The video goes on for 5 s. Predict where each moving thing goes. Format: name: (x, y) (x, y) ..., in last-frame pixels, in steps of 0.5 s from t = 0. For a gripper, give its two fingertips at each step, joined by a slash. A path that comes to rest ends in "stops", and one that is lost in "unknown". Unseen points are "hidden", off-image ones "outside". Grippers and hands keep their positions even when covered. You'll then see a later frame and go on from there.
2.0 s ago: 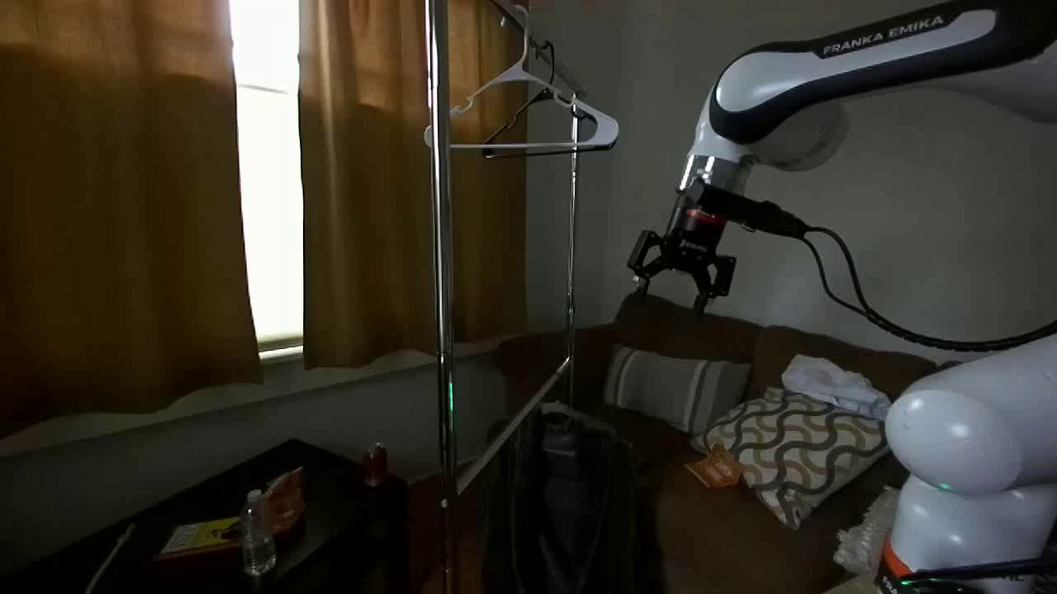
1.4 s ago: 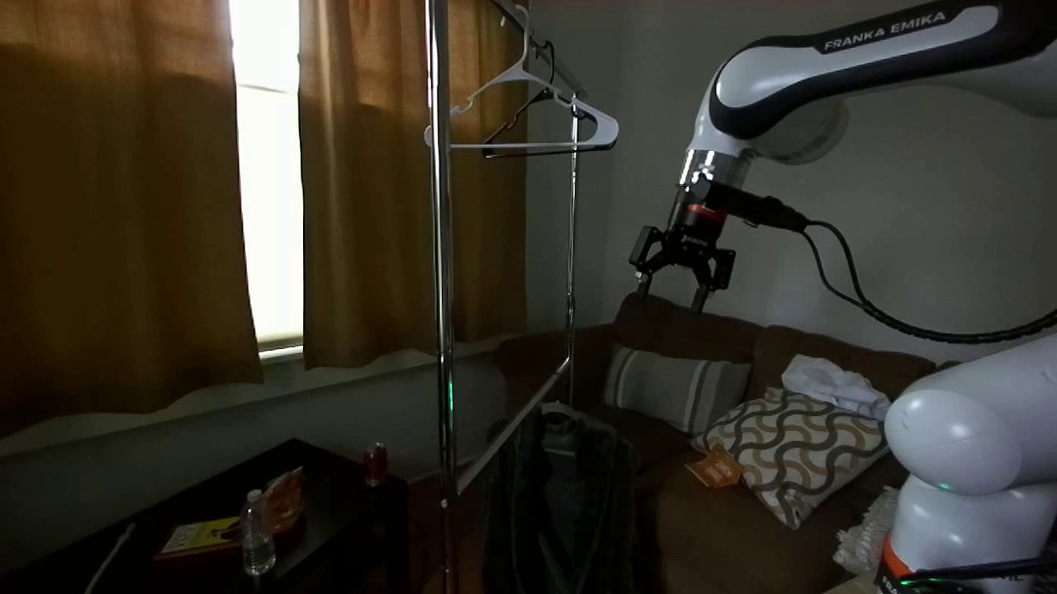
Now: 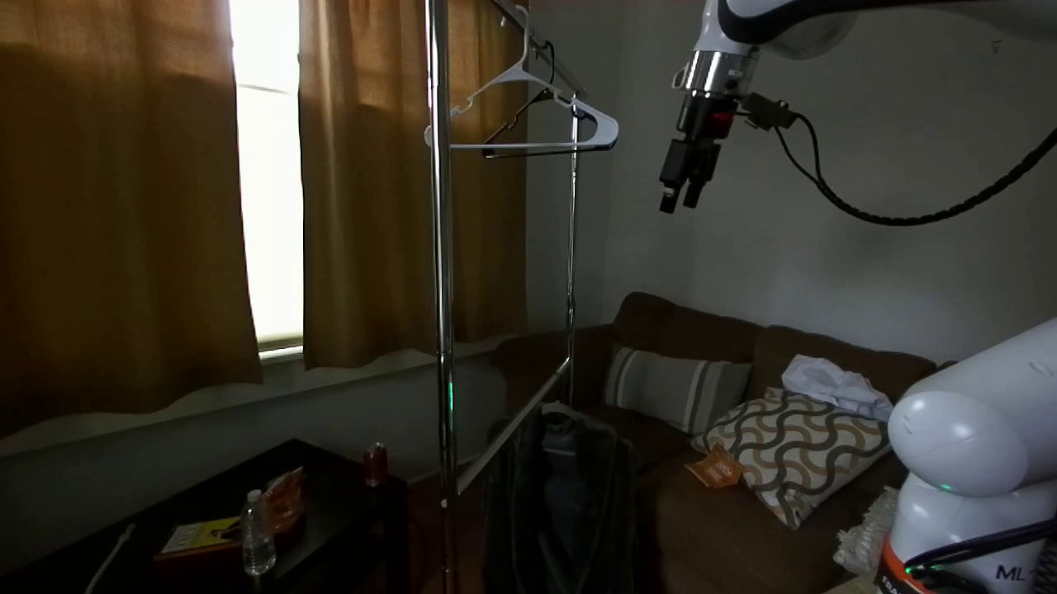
white plastic hanger: (522, 102) (522, 102) (522, 102) (522, 102) (522, 102) (522, 102) (525, 102) (528, 101) (532, 98) (549, 82) (565, 65)
gripper: (689, 208)/(668, 214) (692, 176)/(677, 180) (653, 151)/(638, 154) (611, 117)/(595, 120) (577, 105)/(560, 109) (555, 87)/(538, 92) (529, 77)/(511, 81) (513, 78)/(503, 80) (510, 75)/(508, 76) (514, 63)/(513, 63) (538, 35)/(537, 35)

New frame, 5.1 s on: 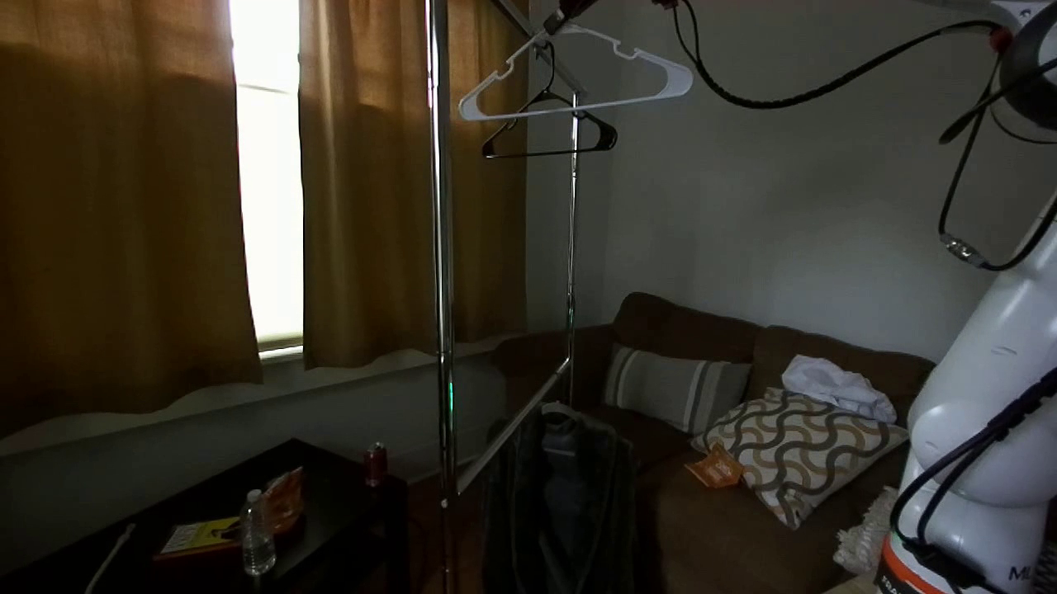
white plastic hanger: (570, 61) (623, 69) (667, 116) (683, 181) (687, 243) (682, 272) (677, 297) (669, 322) (655, 346) (641, 371) (627, 394)
gripper: (550, 31)/(549, 31) (596, 40)/(595, 39) (631, 98)/(631, 98) (639, 167)/(639, 167) (638, 231)/(637, 232) (635, 247)/(635, 248) (633, 256)/(633, 257) (620, 314)/(620, 315) (598, 356)/(597, 357) (586, 373)/(586, 374) (586, 372)/(586, 373)

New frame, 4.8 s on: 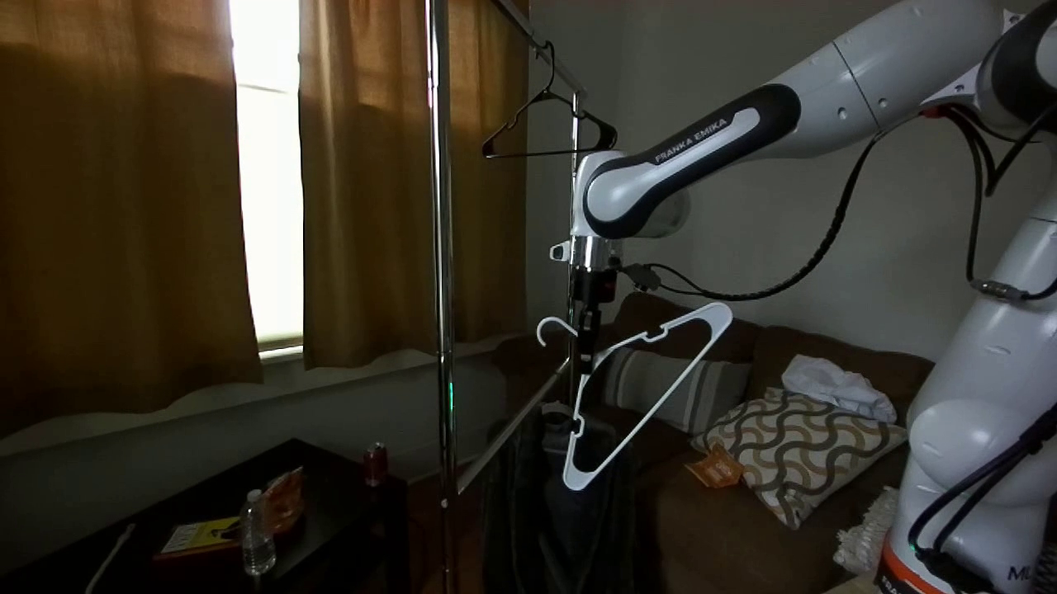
white plastic hanger: (633, 386) (618, 407) (603, 428) (589, 445) (576, 460) (568, 471) (563, 478) (559, 484) (500, 482) (457, 481) (536, 496)
gripper: (586, 372)/(586, 373) (585, 383)/(584, 384) (561, 414)/(561, 416) (548, 428)/(548, 431) (538, 445)/(537, 447) (528, 455)/(528, 457) (523, 463)/(523, 465) (522, 469)/(522, 471) (523, 473)/(521, 479) (524, 464)/(519, 483) (529, 454)/(526, 474)

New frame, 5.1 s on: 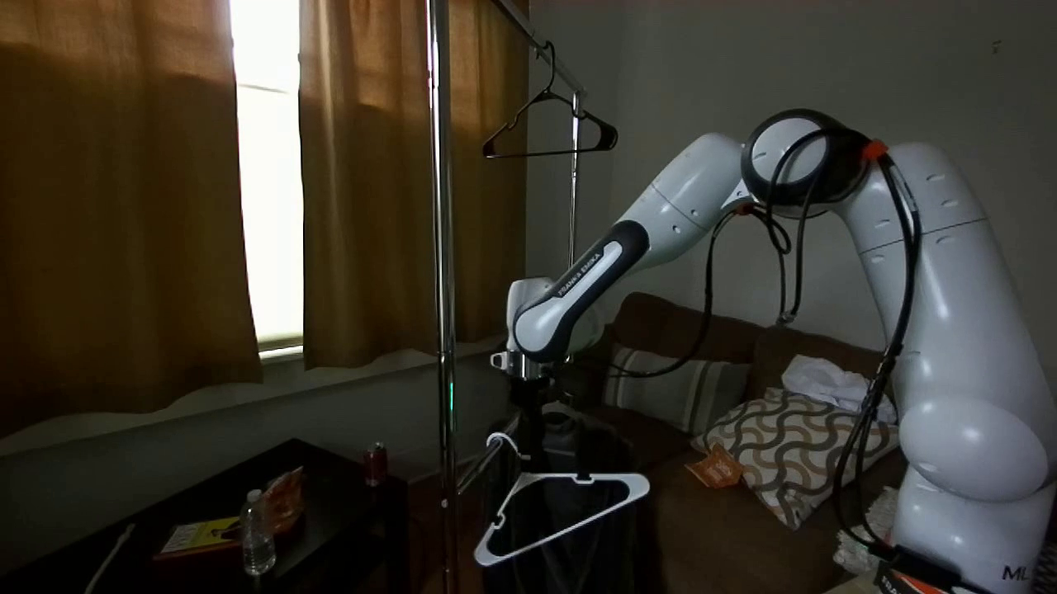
white plastic hanger: (547, 498) (486, 500) (528, 500) (505, 501) (512, 502) (484, 500) (506, 500) (501, 500) (503, 501) (474, 498) (516, 498)
gripper: (531, 451)/(528, 471) (563, 419)/(562, 438) (600, 359)/(597, 381) (611, 329)/(605, 353) (613, 306)/(600, 328) (634, 263)/(611, 281) (633, 266)/(610, 284) (653, 230)/(628, 248) (659, 192)/(633, 209) (648, 168)/(619, 182) (628, 142)/(595, 151)

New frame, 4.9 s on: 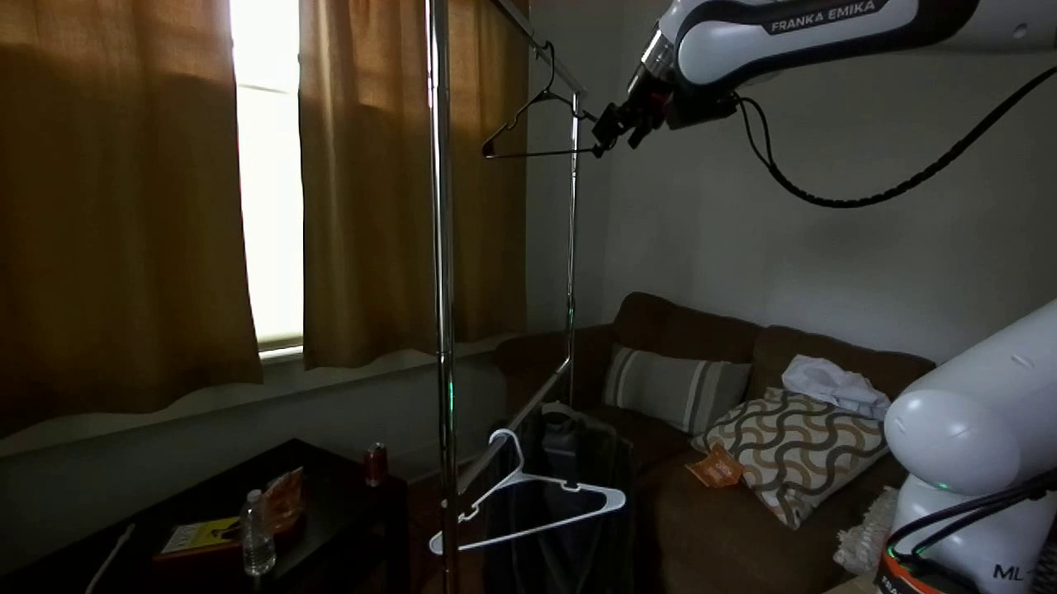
white plastic hanger: (522, 498) (477, 498) (495, 497) (488, 502) (494, 499) stops
gripper: (631, 146)/(598, 155) (617, 124)/(584, 131) (601, 110)/(568, 115) (585, 102)/(553, 105) (584, 100)/(551, 103) (584, 100)/(551, 103) (576, 99)/(544, 101) (575, 98)/(544, 100) (575, 98)/(544, 100) (571, 95)/(540, 97) (560, 93)/(537, 94)

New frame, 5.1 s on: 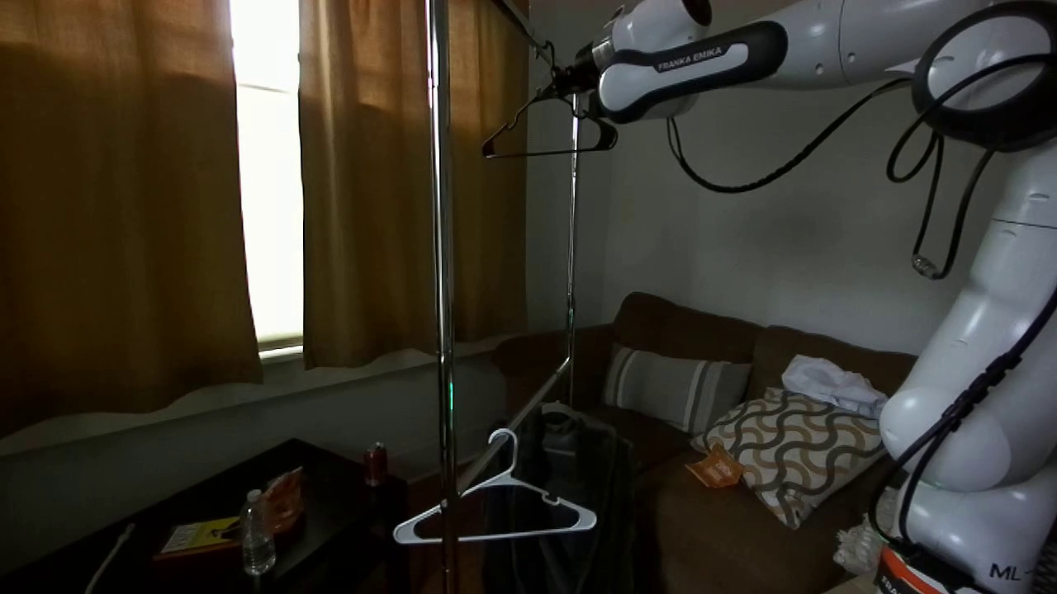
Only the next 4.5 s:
black plastic hanger: (548, 117) (542, 113) (555, 104) (569, 96) (583, 104) (585, 130) (590, 178) (603, 212) (609, 227) (609, 231)
gripper: (557, 94)/(539, 94) (544, 97)/(542, 97) (547, 79)/(545, 79) (565, 76)/(563, 76) (580, 87)/(577, 87) (579, 111)/(577, 111) (579, 163)/(577, 164) (587, 196)/(585, 197) (592, 205)/(591, 206) (594, 232)/(593, 232)

